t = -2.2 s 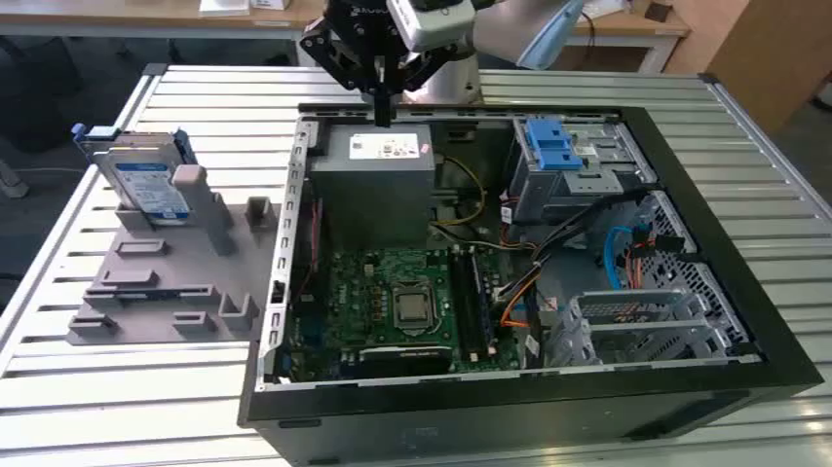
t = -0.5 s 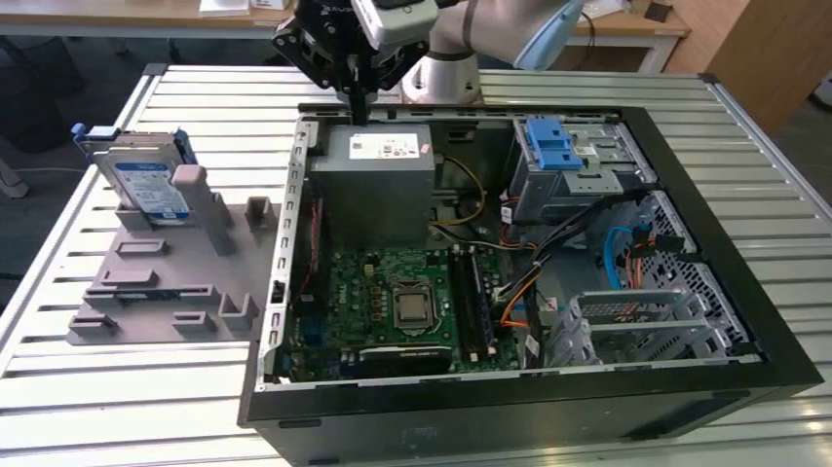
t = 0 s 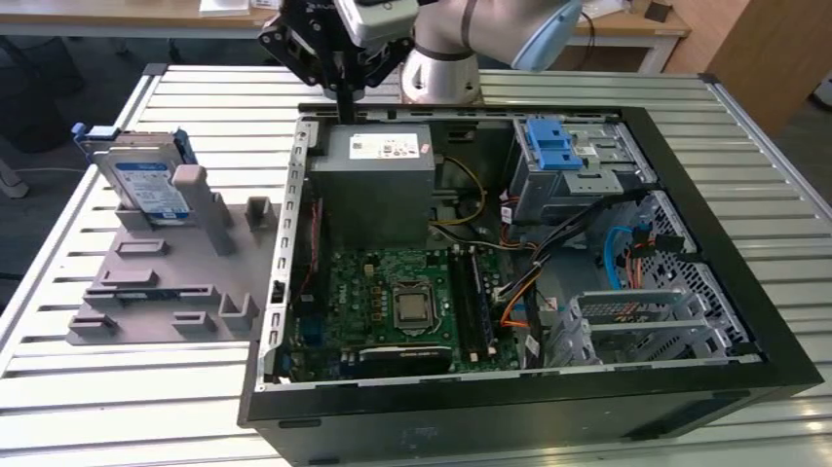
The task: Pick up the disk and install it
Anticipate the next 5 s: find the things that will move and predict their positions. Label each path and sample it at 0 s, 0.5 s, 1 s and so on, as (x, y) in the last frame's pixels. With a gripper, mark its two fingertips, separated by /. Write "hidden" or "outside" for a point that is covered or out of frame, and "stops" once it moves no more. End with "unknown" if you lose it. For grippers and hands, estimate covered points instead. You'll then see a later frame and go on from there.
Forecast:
gripper: (353, 121)/(353, 121) (344, 119)/(343, 119) (335, 118)/(334, 118) (324, 117)/(323, 117) (311, 116)/(310, 116) (293, 116)/(292, 116) (276, 115)/(276, 115) (259, 115)/(258, 115) (244, 113)/(244, 113) (230, 109)/(229, 109) (217, 106)/(216, 106)

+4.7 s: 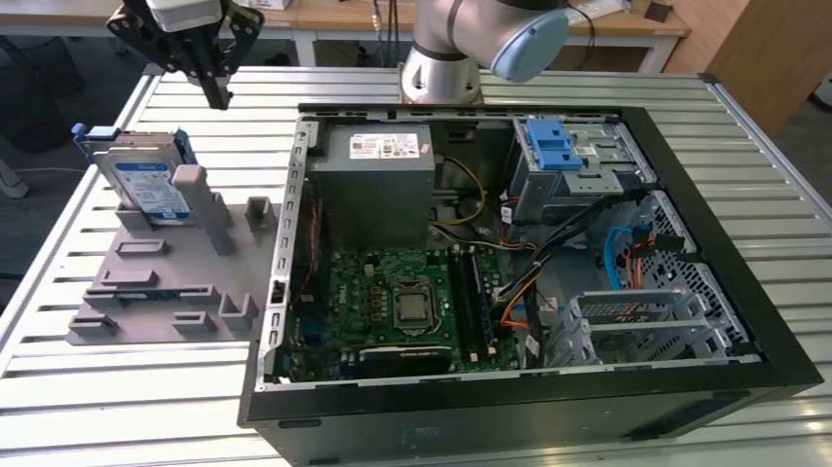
gripper: (224, 108)/(224, 108) (212, 106)/(212, 106) (202, 105)/(201, 105) (191, 104)/(190, 104) (181, 104)/(180, 104) (170, 103)/(170, 103) (158, 102)/(158, 102) (143, 103)/(143, 103) (133, 106)/(133, 106) (123, 110)/(123, 110) (111, 112)/(111, 112)

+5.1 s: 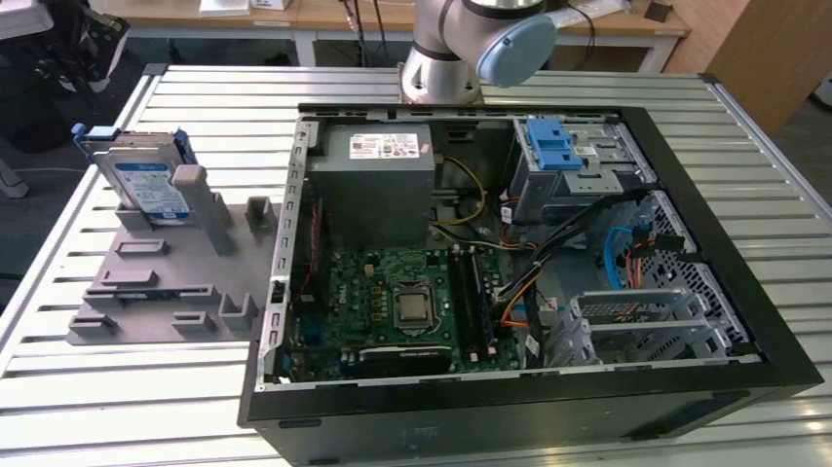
gripper: (109, 112)/(108, 112) (100, 114)/(99, 114) (95, 115)/(94, 115) stops

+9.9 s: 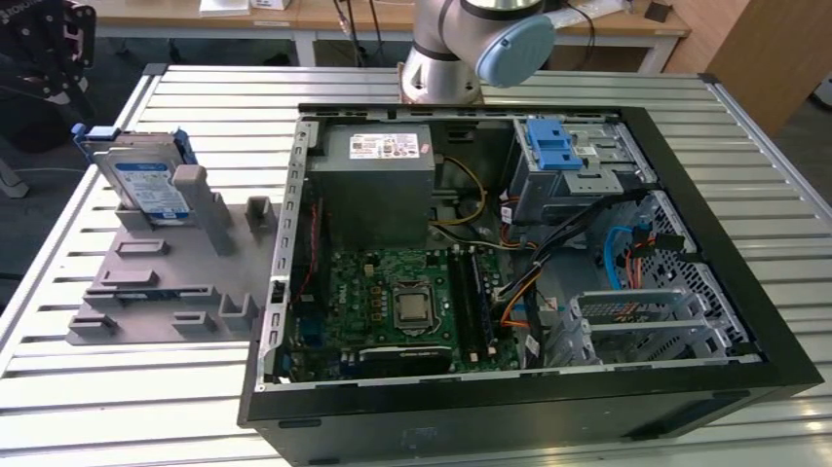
gripper: (85, 120)/(85, 120) (87, 122)/(86, 122) (90, 124)/(90, 124) (95, 125)/(94, 125) (101, 121)/(93, 129) (108, 120)/(91, 139) (113, 119)/(90, 148) (114, 121)/(91, 154) (115, 124)/(92, 156) (115, 127)/(92, 159) (116, 130)/(94, 162)

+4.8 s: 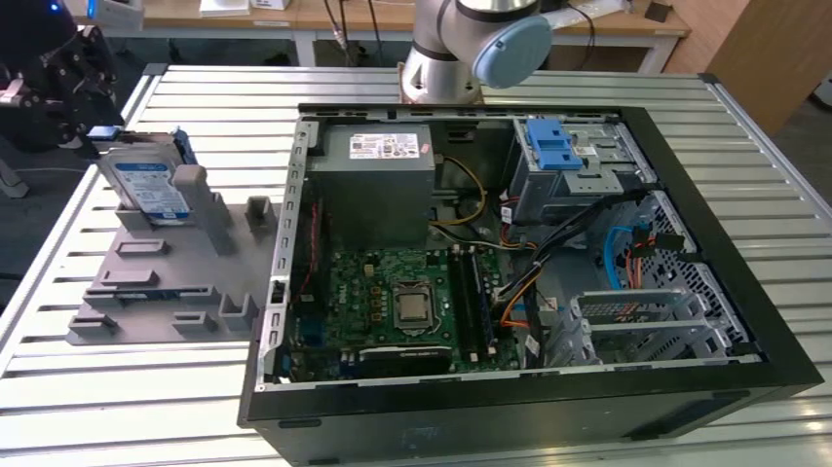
gripper: (115, 129)/(92, 161) (117, 133)/(98, 161) (119, 136)/(101, 163) (120, 138)/(103, 165) (121, 140)/(104, 168) (123, 144)/(107, 171) (125, 147)/(109, 174) (125, 151)/(111, 174) (122, 157)/(112, 175) stops

